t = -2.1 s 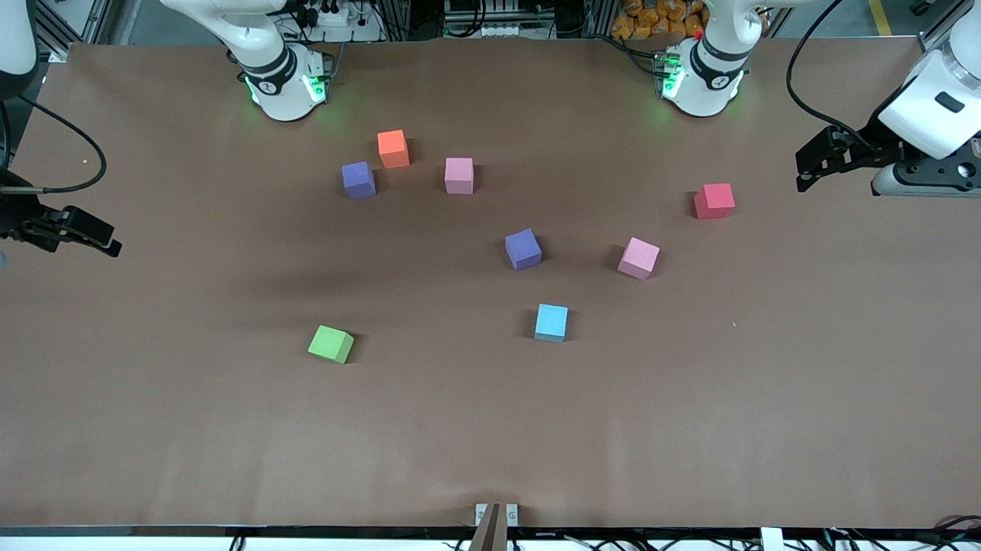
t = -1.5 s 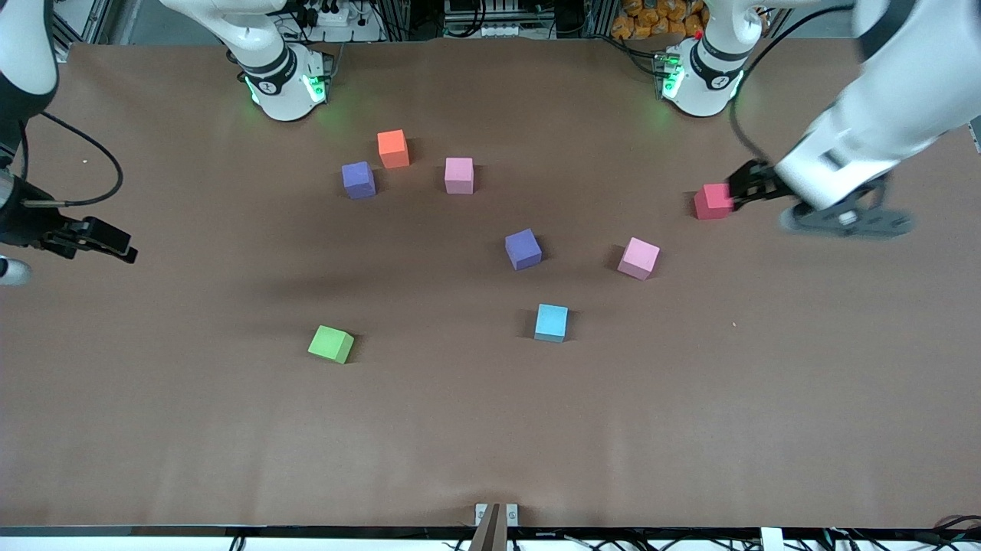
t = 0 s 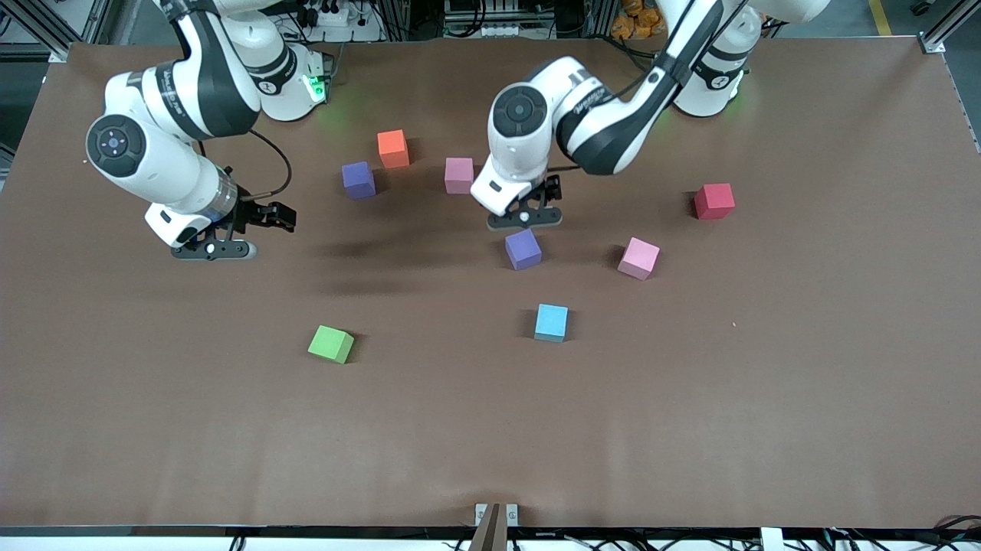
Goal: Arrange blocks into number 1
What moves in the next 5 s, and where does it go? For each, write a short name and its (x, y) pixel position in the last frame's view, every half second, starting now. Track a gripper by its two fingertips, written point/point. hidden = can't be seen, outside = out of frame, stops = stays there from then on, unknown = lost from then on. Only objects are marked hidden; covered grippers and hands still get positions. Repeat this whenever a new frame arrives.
purple block: (523, 249) hidden hidden hidden hidden hidden (509, 206) (493, 182) (477, 158) (464, 139) hidden
green block: (331, 344) (331, 344) (331, 344) (331, 344) (331, 344) (331, 344) (331, 344) (331, 334) (331, 325) (332, 316) (335, 311)
robot's left gripper: (496, 207)/(540, 202) (488, 243)/(528, 232) (498, 258)/(536, 243) (503, 258)/(540, 243) (506, 255)/(541, 240) (509, 254)/(531, 242) (491, 210)/(513, 201) (472, 127)/(495, 122) (455, 118)/(478, 117) (451, 139)/(473, 138) (446, 153)/(468, 151)
robot's right gripper: (246, 229)/(291, 228) (270, 275)/(306, 284) (288, 306)/(321, 323) (296, 323)/(329, 344) (302, 334)/(335, 354) (310, 333)/(343, 353) (316, 337)/(342, 352) (319, 341)/(340, 352) (318, 325)/(340, 334) (321, 313)/(344, 322) (325, 309)/(349, 317)

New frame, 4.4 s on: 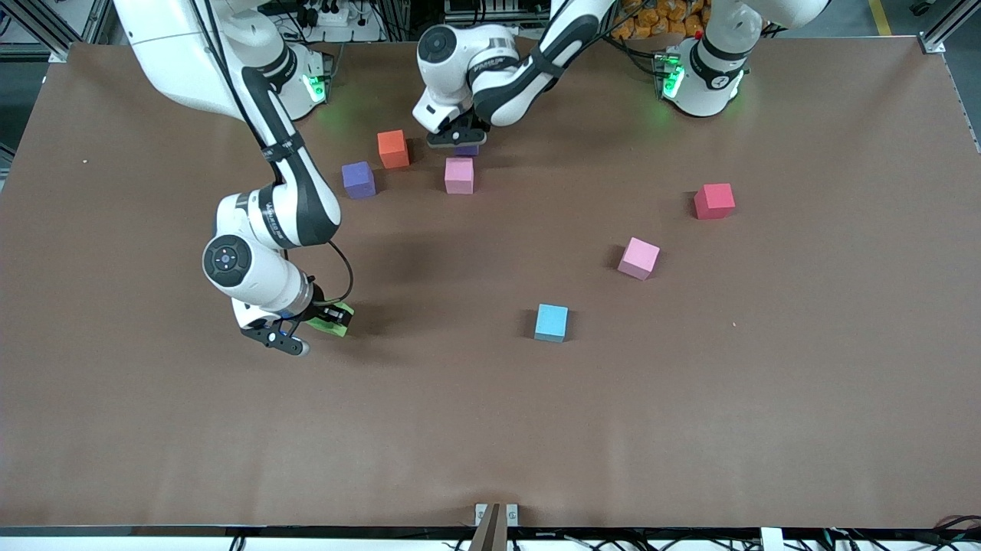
green block: (331, 317) (335, 312) (338, 303) (341, 296) (347, 290) (379, 273) (443, 235) (457, 211) stops
robot's left gripper: (453, 135)/(475, 133) (446, 152)/(468, 150) (447, 155)/(468, 153) (445, 153)/(480, 149) (437, 150)/(476, 143) (501, 235)/(542, 219) (572, 261)/(615, 250) (615, 257)/(658, 257) (631, 253)/(673, 264) (617, 250)/(657, 263) (618, 251)/(656, 265)
robot's right gripper: (321, 313)/(343, 322) (323, 311)/(346, 319) (330, 299)/(354, 306) (334, 291)/(358, 298) (336, 286)/(361, 292) (368, 270)/(393, 275) (429, 233)/(454, 236) (445, 208)/(469, 209) (445, 207)/(468, 208) (442, 205)/(473, 206) (424, 204)/(462, 207)

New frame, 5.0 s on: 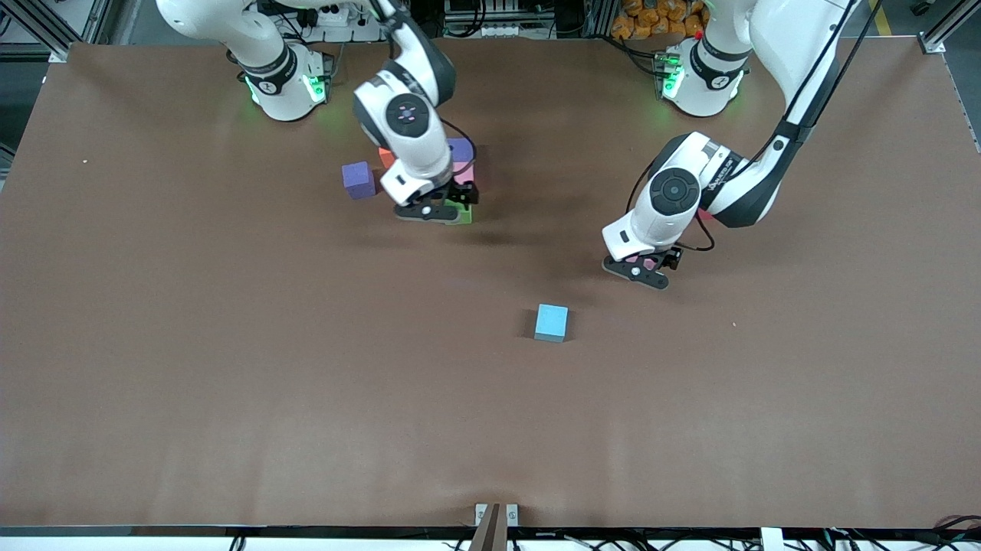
pink block: (639, 257) (639, 257) (639, 257) (613, 232) (544, 166) (498, 121) hidden hidden hidden hidden hidden
robot's left gripper: (617, 251)/(656, 265) (616, 251)/(654, 266) (619, 258)/(644, 268) (599, 252)/(624, 256) (523, 183)/(549, 184) (470, 97)/(494, 98) (447, 126)/(470, 123) (443, 132)/(466, 129) stops
robot's right gripper: (428, 204)/(467, 207) (364, 214)/(404, 204) (348, 206)/(384, 192) (341, 200)/(377, 188) (340, 194)/(375, 183) (337, 192)/(373, 181) (336, 191)/(371, 181) (338, 192)/(370, 183) (348, 187)/(380, 178) stops

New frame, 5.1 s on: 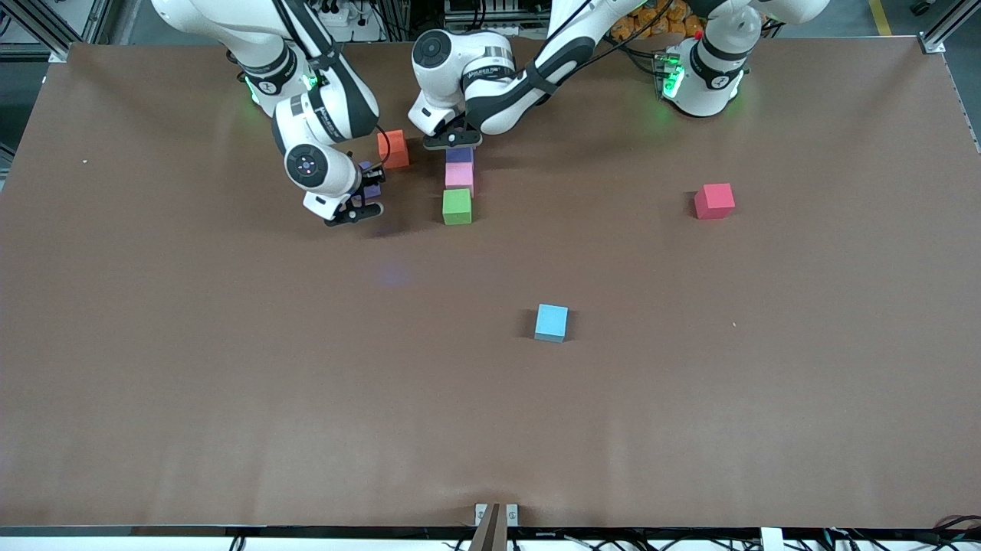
purple block: (363, 179) (358, 202) (354, 227) (356, 247) (366, 263) (373, 261) (409, 257) (438, 252) (447, 245) (455, 239) (455, 239)
robot's left gripper: (447, 136)/(470, 134) (444, 137)/(467, 135) (444, 141)/(470, 138) (436, 137)/(472, 134) (436, 131)/(475, 127) (464, 185)/(505, 176) (536, 258)/(578, 245) (666, 327)/(712, 315) (718, 342)/(766, 331) (750, 325)/(799, 316) (755, 298)/(806, 291)
robot's right gripper: (353, 187)/(375, 181) (347, 208)/(369, 203) (344, 230)/(367, 225) (344, 249)/(368, 243) (356, 267)/(381, 261) (357, 264)/(382, 260) (388, 261)/(413, 257) (427, 248)/(452, 245) (444, 234)/(467, 233) stops

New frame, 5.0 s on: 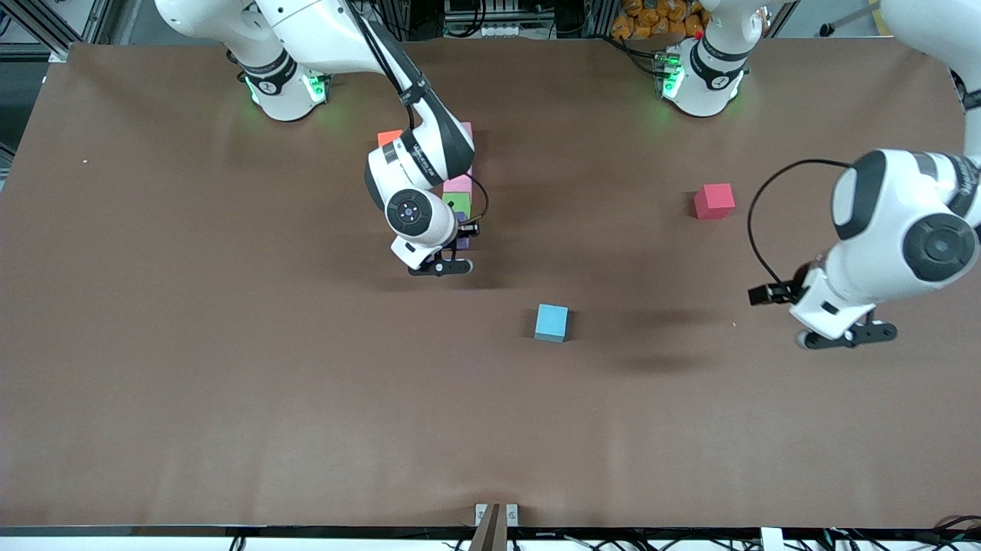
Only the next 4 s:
robot's left gripper: (758, 301)/(808, 294) (760, 263)/(812, 254) (789, 239)/(848, 230) (814, 202)/(881, 198) (807, 190)/(873, 190) (816, 189)/(883, 189) stops
robot's right gripper: (443, 234)/(466, 233) (435, 237)/(474, 234) (367, 257)/(413, 255) (231, 239)/(284, 245) (130, 209)/(187, 214) (55, 213)/(115, 213) (40, 207)/(104, 208) (37, 198)/(101, 198) (37, 198)/(101, 198)

